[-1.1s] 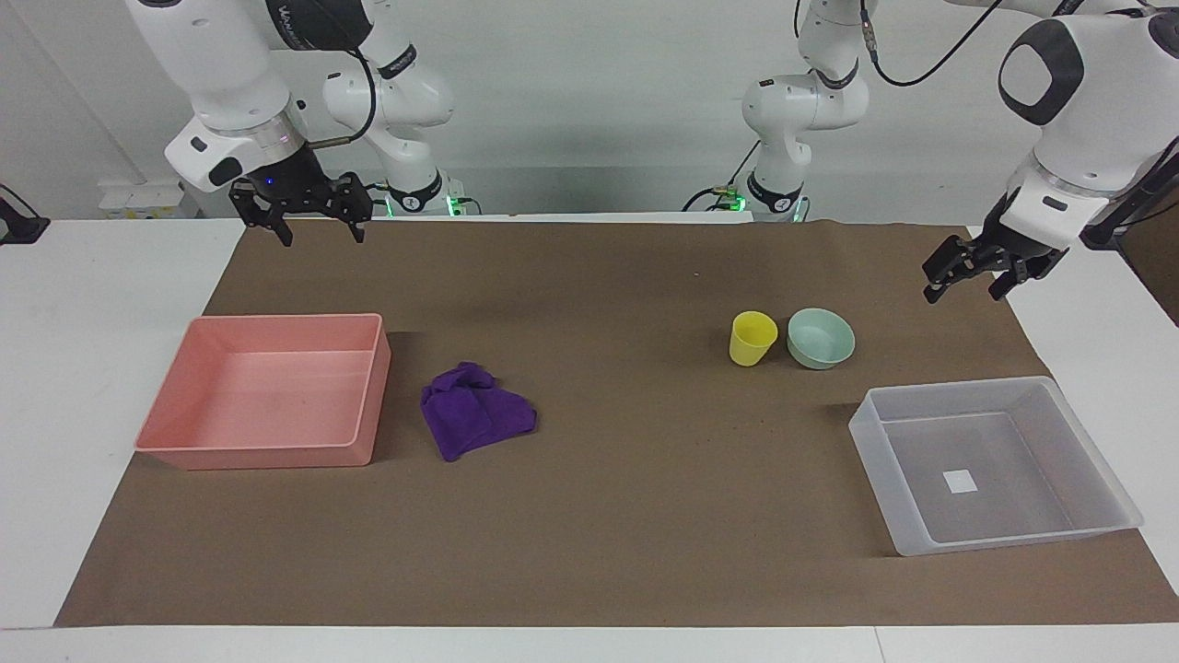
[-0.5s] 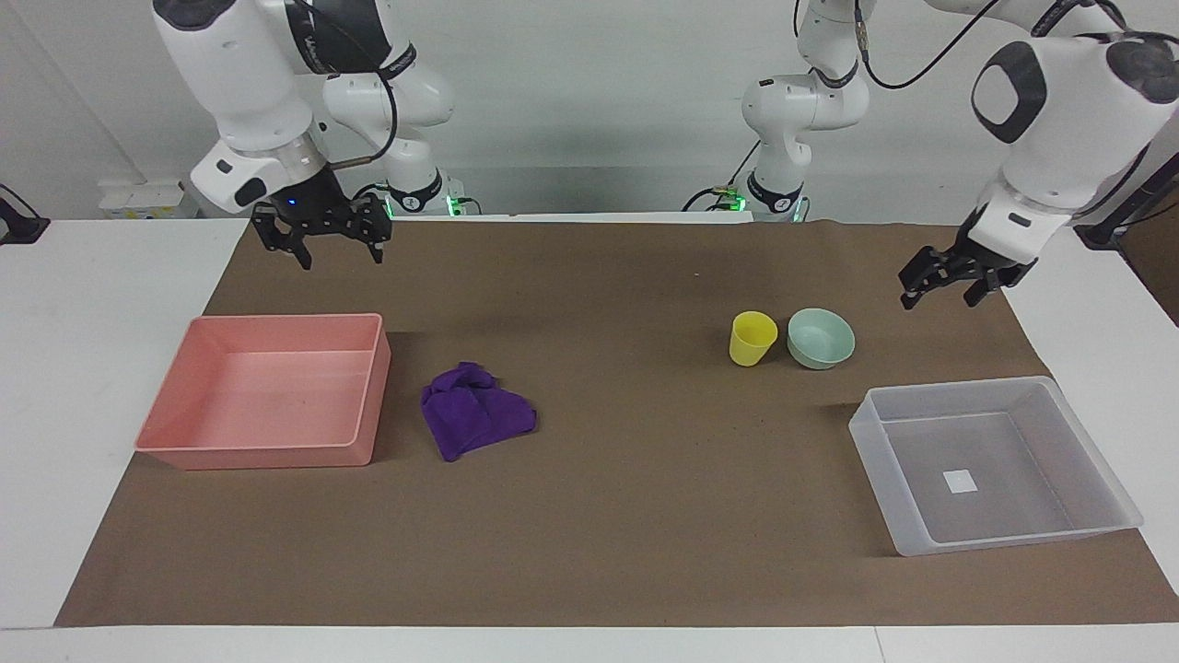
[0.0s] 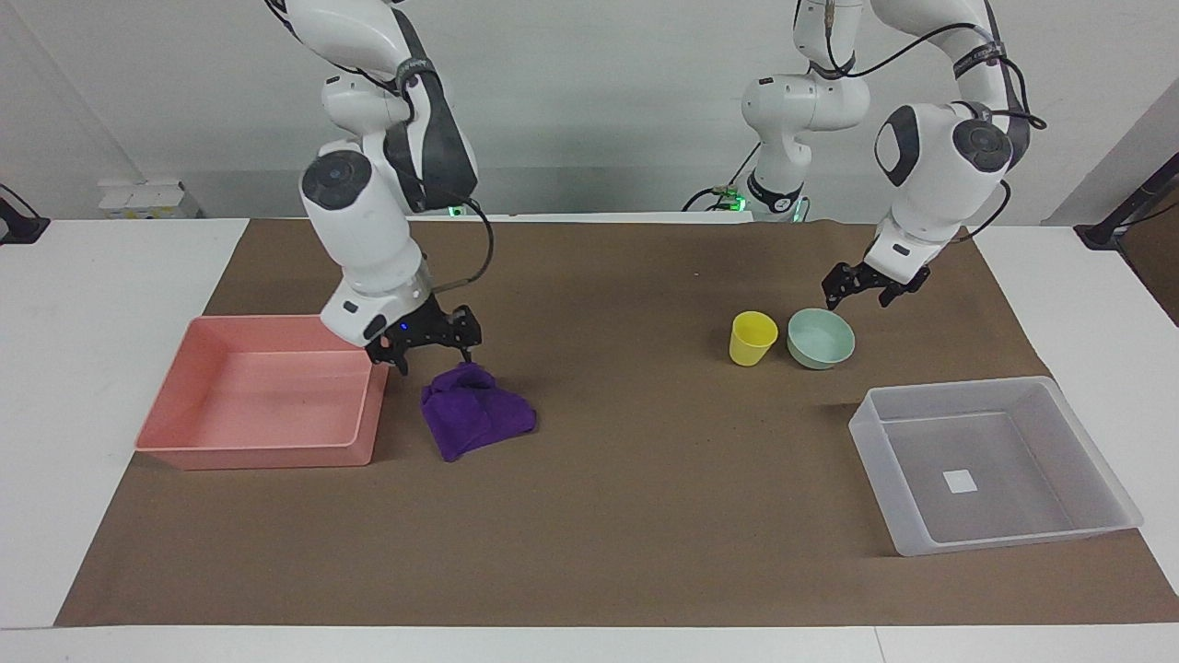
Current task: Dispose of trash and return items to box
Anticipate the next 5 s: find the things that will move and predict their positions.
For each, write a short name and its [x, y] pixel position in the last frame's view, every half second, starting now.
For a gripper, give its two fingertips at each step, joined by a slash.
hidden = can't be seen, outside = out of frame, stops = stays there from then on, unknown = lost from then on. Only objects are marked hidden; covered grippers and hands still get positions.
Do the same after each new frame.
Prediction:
purple cloth: [475, 411] [476, 412] [480, 417] [475, 413] [437, 388] [361, 353] [285, 331] [304, 366] [314, 391] stops
mint green bowl: [820, 337] [818, 336] [836, 326] [909, 360] [950, 462] [949, 492] stops
yellow cup: [752, 339] [752, 339] [752, 339] [752, 339] [752, 339] [752, 339] [752, 339] [751, 338] [762, 335] [858, 365] [964, 447]
robot's left gripper: [833, 307]/[882, 303] [817, 326]/[852, 320] [840, 328]/[843, 328] [954, 336]/[955, 336] [974, 476]/[975, 475] [976, 439]/[1006, 429] [810, 340]/[858, 330] [756, 330]/[798, 320] [767, 335]/[781, 332] [892, 348]/[894, 347] [992, 453]/[993, 452]
robot's right gripper: [410, 372]/[468, 362] [445, 413]/[494, 404] [466, 406]/[475, 405] [462, 402]/[463, 402] [427, 357]/[428, 357] [330, 317]/[332, 317] [239, 289]/[240, 289] [277, 341]/[278, 341] [275, 364]/[306, 361] [259, 323]/[321, 315] [267, 272]/[333, 261]

